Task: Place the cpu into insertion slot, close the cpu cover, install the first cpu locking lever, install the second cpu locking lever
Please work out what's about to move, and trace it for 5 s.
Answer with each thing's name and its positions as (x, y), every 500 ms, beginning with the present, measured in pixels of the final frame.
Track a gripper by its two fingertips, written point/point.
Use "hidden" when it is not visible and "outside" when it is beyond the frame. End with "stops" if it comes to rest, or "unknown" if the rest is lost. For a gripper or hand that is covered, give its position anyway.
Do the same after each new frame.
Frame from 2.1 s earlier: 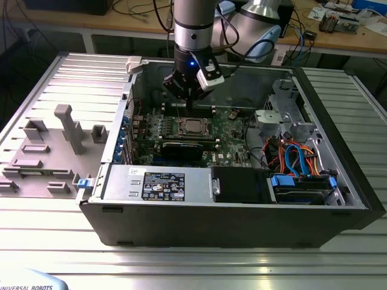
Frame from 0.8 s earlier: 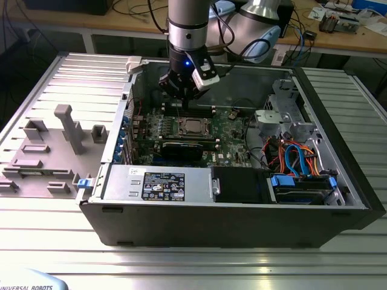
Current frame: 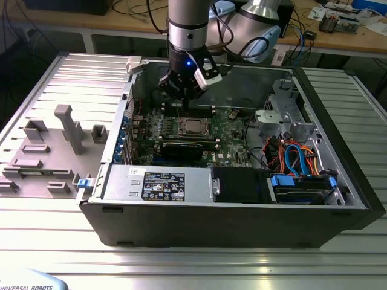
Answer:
gripper: (185, 110)/(184, 110) (184, 110)/(184, 110) (181, 109)/(180, 109) (176, 109)/(176, 109) (173, 109)/(173, 109) (173, 109)/(172, 109) (169, 108)/(169, 108) (169, 107)/(169, 107) (170, 104)/(169, 104) (170, 103)/(169, 103) (172, 102)/(172, 102)

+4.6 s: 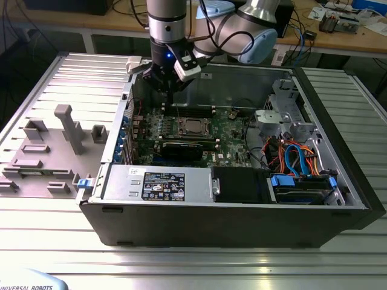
metal cpu locking lever: (178, 112) (178, 111) (179, 111) (180, 111) (180, 111) (180, 111) (182, 111) (185, 112) (187, 112) (190, 113) (191, 113)
gripper: (170, 103)/(170, 103) (173, 102)/(173, 102) (175, 103)/(175, 103) (176, 103)/(176, 103) (176, 103)/(176, 103) (177, 103)/(177, 103) (179, 103)/(179, 103) stops

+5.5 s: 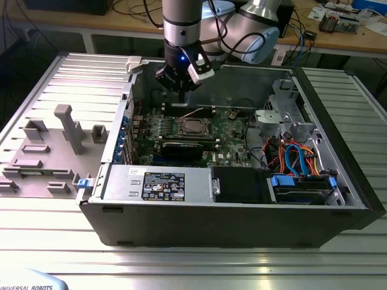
gripper: (181, 101)/(181, 101) (182, 102)/(181, 102) (183, 104)/(183, 104) (184, 105)/(184, 105) (184, 105)/(184, 105) (184, 105)/(184, 105) (184, 105)/(184, 105) (184, 105)/(184, 105) (184, 106)/(184, 106) (187, 107)/(187, 107) (188, 107)/(188, 107)

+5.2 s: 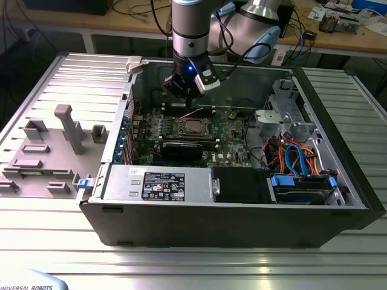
gripper: (188, 107)/(188, 107) (188, 107)/(188, 107) (188, 107)/(188, 107) (193, 110)/(193, 110) (194, 110)/(194, 110) (196, 111)/(196, 111) (197, 112)/(197, 112) stops

